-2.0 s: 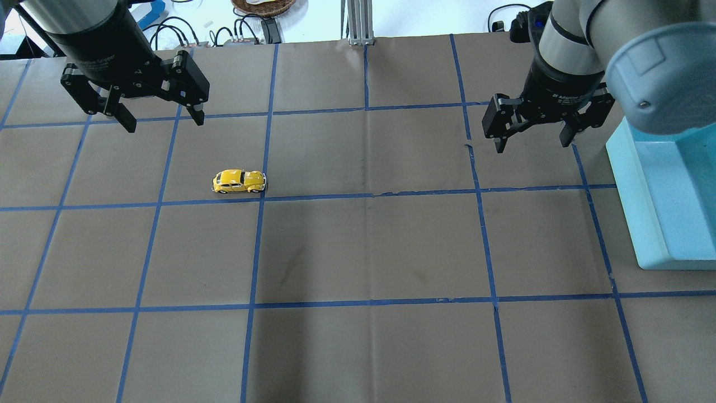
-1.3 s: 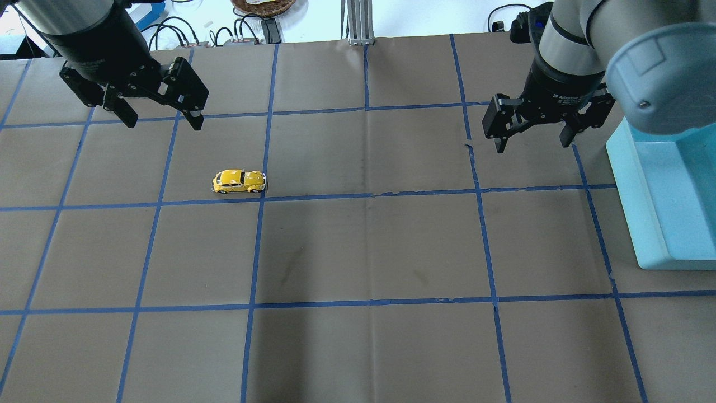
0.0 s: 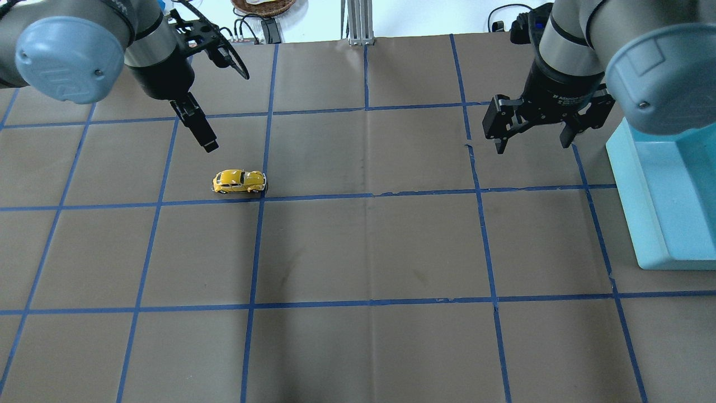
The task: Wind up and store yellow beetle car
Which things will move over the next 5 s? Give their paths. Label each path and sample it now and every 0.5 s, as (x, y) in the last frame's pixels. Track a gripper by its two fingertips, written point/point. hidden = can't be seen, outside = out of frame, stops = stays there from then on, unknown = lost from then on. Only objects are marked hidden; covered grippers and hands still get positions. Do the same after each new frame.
robot's left gripper: (188, 118)/(209, 149) (207, 125)/(208, 158) (219, 141)/(217, 172) (226, 155)/(224, 186) (229, 161)/(225, 192) (231, 166)/(228, 194) (230, 170)/(229, 187) (231, 170)/(229, 187) (236, 177)/(234, 194) (232, 181)/(231, 198) (225, 181)/(223, 198)
robot's right gripper: (500, 149)/(560, 144) (501, 149)/(560, 144) (500, 149)/(560, 144) (500, 149)/(560, 144) (501, 145)/(561, 140) (503, 139)/(564, 134) (505, 130)/(566, 125) (504, 120)/(565, 114) stops

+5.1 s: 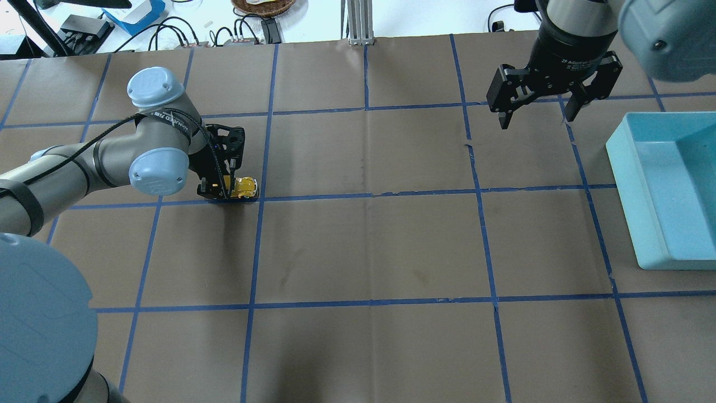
yellow beetle toy car: (230, 187) (213, 188) (194, 189) (175, 190) (164, 190) (185, 189) (223, 188) (358, 180) (493, 172) (568, 166) (581, 165)
robot's left gripper: (223, 181)/(220, 197) (205, 181)/(202, 197) (186, 182)/(182, 199) (167, 184)/(164, 201) (154, 185)/(150, 201) (149, 176)/(144, 201) (140, 150)/(136, 184) (159, 129)/(172, 161) (208, 119)/(239, 143) (194, 140)/(241, 147) (165, 134)/(220, 131)

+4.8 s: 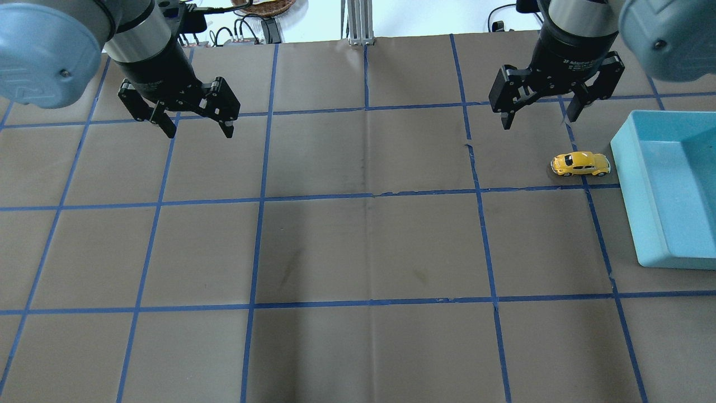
robot's left gripper: (173, 135)/(226, 135) (159, 137)/(216, 134) (153, 143)/(211, 140) (147, 142)/(206, 139) stops
robot's right gripper: (507, 124)/(567, 118) (504, 125)/(563, 118) (513, 131)/(571, 127) (558, 124)/(616, 134) (577, 113)/(619, 140) (592, 120)/(620, 148) (601, 115)/(624, 144) (589, 122)/(607, 149) (583, 132)/(598, 158) (572, 144)/(586, 170) (568, 144)/(580, 169)

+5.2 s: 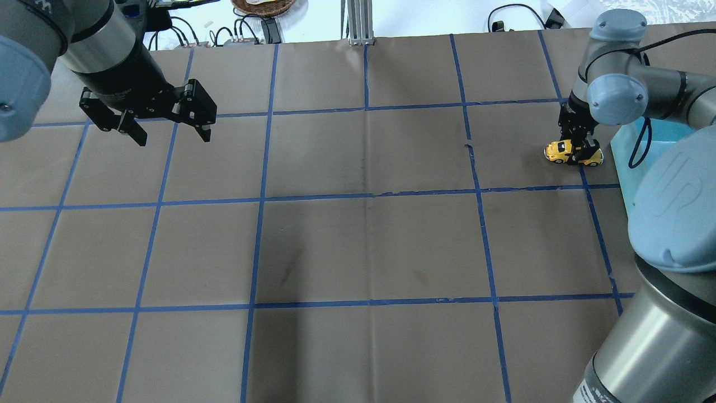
yellow beetle toy car: (574, 153) (570, 144) (575, 128) (590, 118) (617, 117) (664, 113) (705, 136) (712, 158) (702, 183) (699, 198) (700, 197)
robot's right gripper: (563, 145)/(572, 164) (556, 139)/(563, 156) (562, 122)/(574, 139) (573, 116)/(594, 130) (595, 118)/(624, 127) (640, 113)/(671, 118) (689, 133)/outside (699, 156)/outside (680, 184)/(710, 184) (678, 201)/(706, 200) (679, 199)/(707, 198)

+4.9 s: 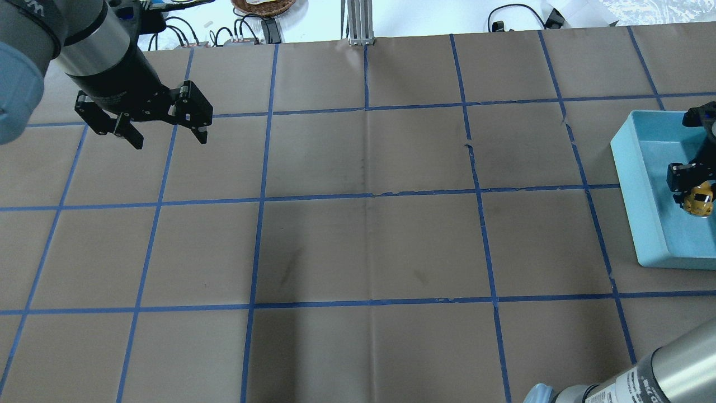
yellow beetle toy car: (700, 197) (699, 194) (686, 191) stops
robot's right gripper: (679, 199)/(707, 199) (680, 195)/(710, 194) (672, 188)/outside (690, 170)/outside outside (670, 85)/outside (592, 57)/(656, 77) (526, 98)/(583, 123) (472, 120)/(530, 136) (468, 120)/(528, 128) (469, 120)/(528, 124)

